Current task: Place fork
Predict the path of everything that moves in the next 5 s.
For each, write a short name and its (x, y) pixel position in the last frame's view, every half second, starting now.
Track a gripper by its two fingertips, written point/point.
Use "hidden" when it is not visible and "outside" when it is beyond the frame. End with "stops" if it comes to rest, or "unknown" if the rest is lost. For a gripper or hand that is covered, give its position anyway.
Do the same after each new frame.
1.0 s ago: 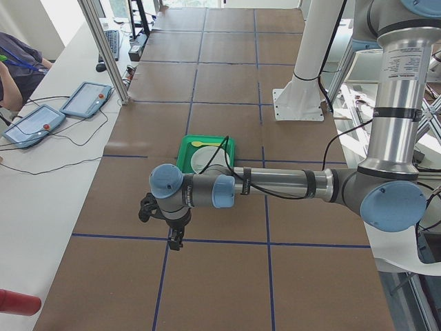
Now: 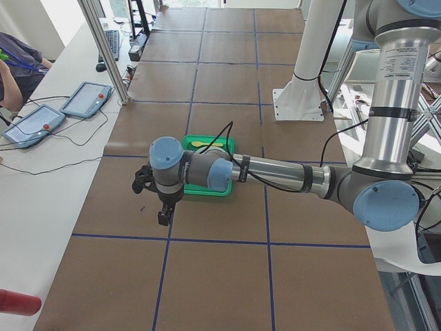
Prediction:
black robot gripper: (163, 226)/(165, 222) (178, 196)/(180, 193) (194, 166)/(194, 163) (198, 163)/(199, 160) (199, 168)/(200, 165) (201, 171)/(202, 167) (203, 172)/(204, 168) (205, 173)/(206, 169) (207, 172)/(207, 170) (205, 174)/(205, 172) (203, 176)/(204, 174)

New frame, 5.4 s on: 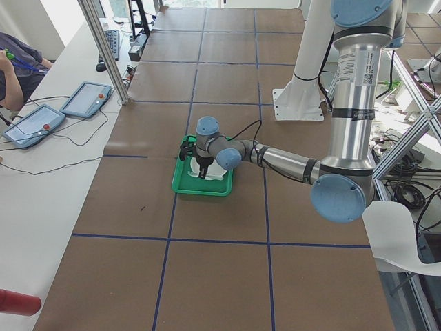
pale plastic fork: (205, 176) (204, 180) (203, 184) (203, 186) (203, 186) (203, 186) (203, 186) hidden hidden hidden hidden
black robot gripper: (202, 178)/(203, 176) (201, 182)/(201, 179) (200, 186)/(200, 183) (193, 190)/(194, 187) (182, 195)/(183, 191) (170, 199)/(172, 196) (167, 209)/(169, 206) (174, 226)/(176, 222) (182, 243)/(183, 239) (187, 254)/(188, 250) (188, 255)/(189, 251)

